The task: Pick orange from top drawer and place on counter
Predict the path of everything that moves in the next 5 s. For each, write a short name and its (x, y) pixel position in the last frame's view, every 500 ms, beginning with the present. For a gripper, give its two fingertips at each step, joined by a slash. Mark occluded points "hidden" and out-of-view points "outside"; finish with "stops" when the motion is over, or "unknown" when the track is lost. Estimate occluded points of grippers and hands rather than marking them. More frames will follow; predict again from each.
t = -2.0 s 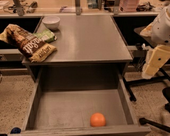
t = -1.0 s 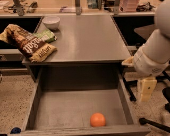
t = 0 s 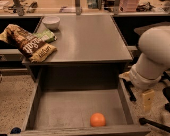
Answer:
robot gripper: (119, 76)/(146, 111) (111, 82)/(141, 113) (102, 88)/(135, 115) (94, 95)/(129, 116) (86, 106)/(122, 117) (81, 115)/(117, 120) (81, 122)/(116, 124) (81, 122)/(114, 124) (86, 118)/(112, 122) (89, 115)/(113, 121) (92, 116)/(112, 121)

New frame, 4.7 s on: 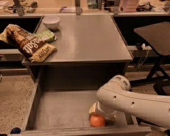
orange: (98, 121) (100, 124) (101, 127) (104, 129) (104, 128) (104, 128) (104, 129) (103, 128) (103, 128) (102, 129) (102, 125)
grey drawer: (80, 103) (80, 106) (80, 109) (80, 111) stops
robot gripper: (90, 114)/(114, 120) (93, 117)/(111, 121) (96, 117)/(107, 120) (99, 112)/(104, 113) (99, 106)/(103, 107) (92, 109)/(108, 115) (85, 113)/(113, 122) (81, 116)/(119, 126) (82, 127)/(120, 133) (88, 131)/(114, 134) (91, 129)/(112, 132)

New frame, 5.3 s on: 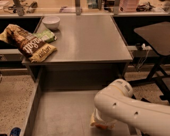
orange: (102, 122) (108, 109) (110, 104) (112, 93) (114, 73) (112, 53) (105, 44) (102, 42) (98, 42) (94, 43) (90, 44)
robot gripper: (91, 125)/(111, 128) (98, 111)/(118, 115) (100, 107)/(121, 110) (102, 96)/(122, 100) (103, 77)/(123, 79) (102, 58)/(122, 58) (95, 49)/(115, 48) (92, 48)/(111, 47) (89, 48)/(107, 47) (85, 49)/(102, 47) (82, 49)/(98, 48)

